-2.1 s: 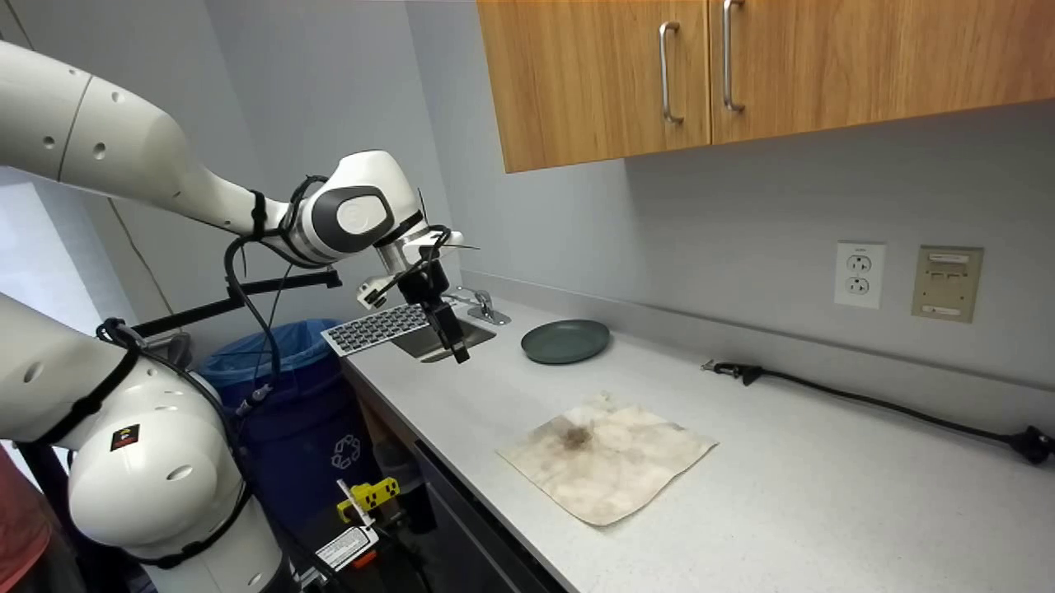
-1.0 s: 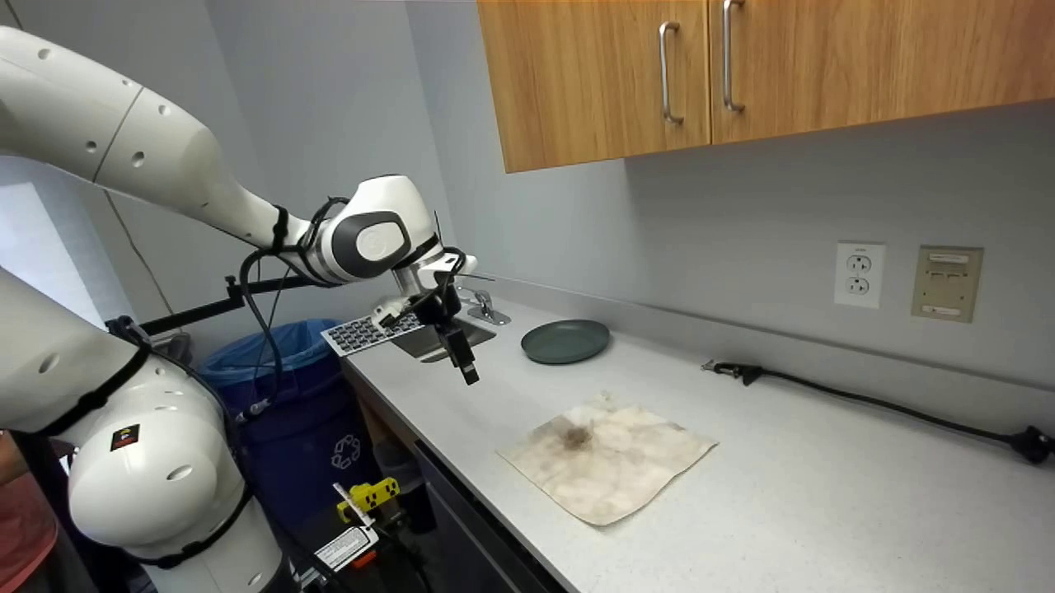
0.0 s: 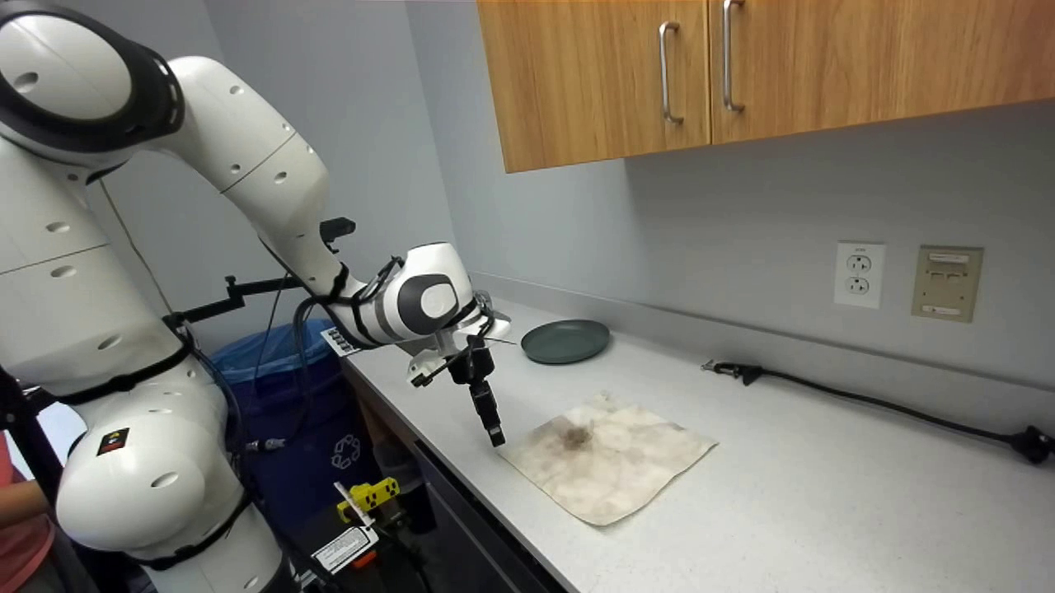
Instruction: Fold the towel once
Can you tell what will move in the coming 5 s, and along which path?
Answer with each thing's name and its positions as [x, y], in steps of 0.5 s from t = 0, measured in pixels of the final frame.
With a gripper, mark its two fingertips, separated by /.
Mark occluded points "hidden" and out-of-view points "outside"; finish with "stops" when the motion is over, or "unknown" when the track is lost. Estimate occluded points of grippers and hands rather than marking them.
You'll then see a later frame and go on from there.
stained beige towel: [607, 456] [607, 456] [607, 456] [607, 456] [607, 456] [607, 456] [608, 455] [588, 455] [550, 448] [532, 446] [528, 446]
gripper: [499, 442]/[492, 423] [517, 458]/[515, 436] [521, 461]/[521, 438] [520, 461]/[521, 438] [516, 455]/[517, 431] [526, 465]/[527, 437] [528, 463]/[529, 448] [516, 451]/[516, 448] [469, 424]/[469, 424] [457, 419]/[457, 419] [458, 404]/[458, 404]

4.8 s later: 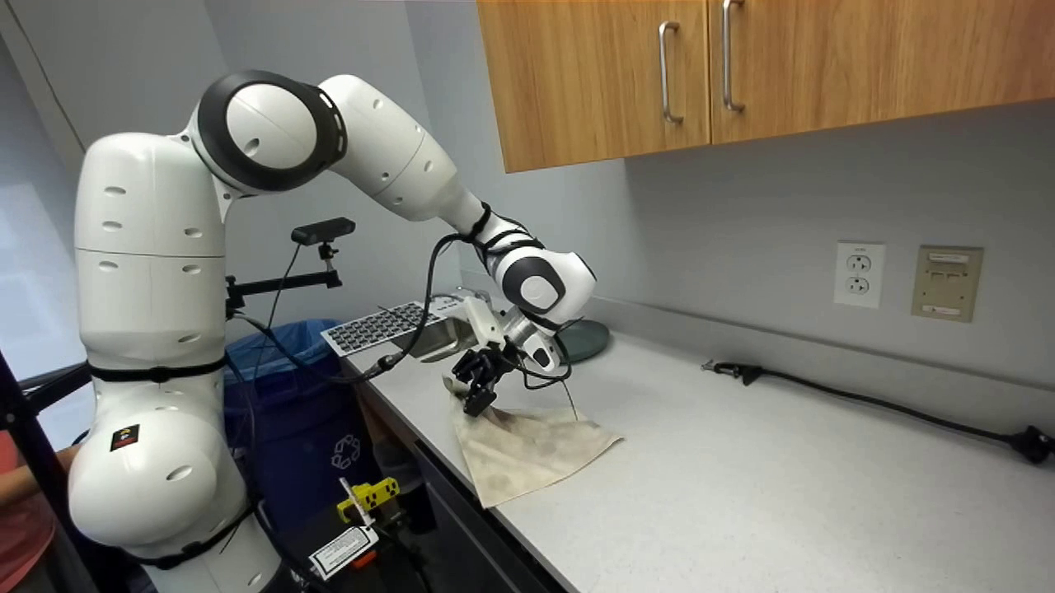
stained beige towel: [526, 446] [533, 446] [545, 444] [561, 440] stops
gripper: [451, 407]/[451, 407] [476, 409]/[476, 409] [521, 414]/[521, 414] [565, 422]/[565, 422] [579, 420]/[576, 417] [591, 415]/[583, 407] [599, 412]/[589, 400] stops

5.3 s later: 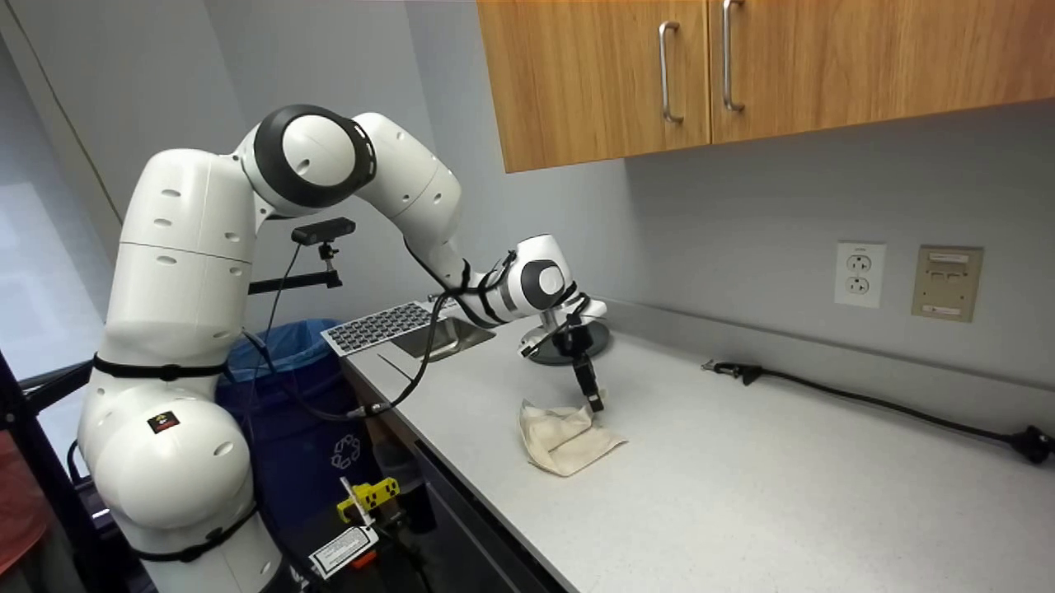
gripper: [599, 409]/[594, 394] [581, 408]/[579, 392] [555, 398]/[553, 382] [553, 399]/[552, 383] [560, 400]/[559, 383] [563, 397]/[563, 379] [562, 397]/[562, 380] [549, 399]/[547, 383] [536, 406]/[524, 389] [542, 412]/[518, 398] [542, 427]/[512, 415]

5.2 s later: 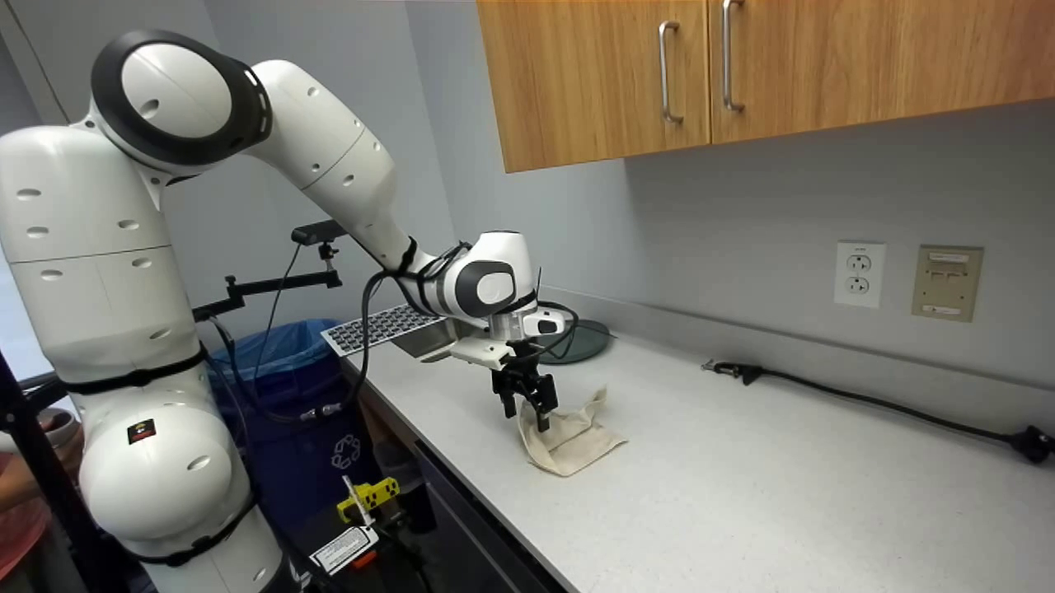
gripper: [543, 429]/[513, 417] [547, 432]/[513, 421] [542, 437]/[524, 431] [543, 434]/[542, 434] [573, 442]/[572, 442] [593, 454]/[575, 451] [595, 432]/[564, 428] [583, 401]/[555, 400] [545, 405]/[524, 395] [531, 414]/[517, 396] [536, 419]/[528, 398]

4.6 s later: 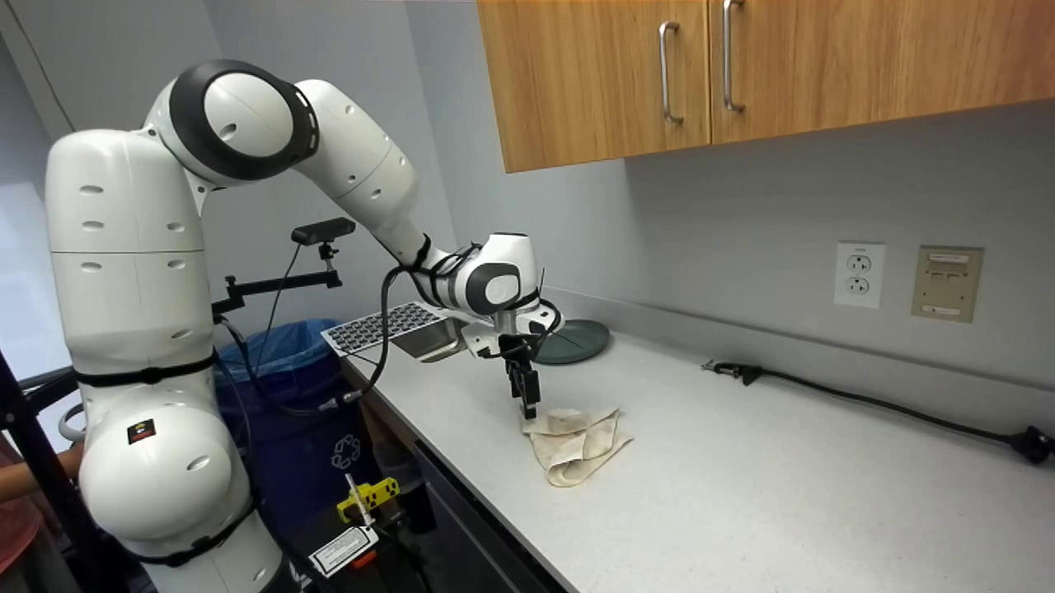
gripper: [531, 417]/[518, 398] [538, 419]/[531, 397] [543, 427]/[539, 405] [539, 433]/[536, 411] [535, 434]/[535, 423] [544, 430]/[544, 429] [544, 421]/[541, 419] [531, 408]/[520, 402] [531, 406]/[521, 395] [537, 408]/[539, 392] [526, 416]/[540, 398]

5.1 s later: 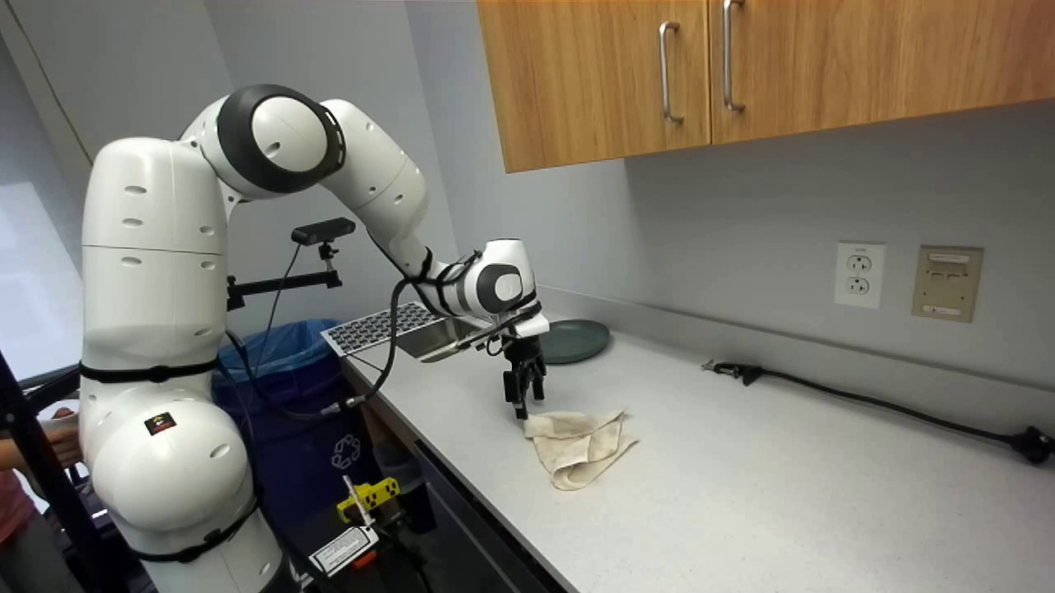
gripper: [524, 417]/[539, 400] [520, 433]/[544, 414] [526, 432]/[540, 421] [527, 415]/[529, 413] [513, 421]/[514, 420] [518, 421]/[523, 414] [510, 410]/[522, 396] [503, 412]/[520, 397] [511, 417]/[526, 404] [518, 418]/[521, 415] [522, 412]/[523, 412]

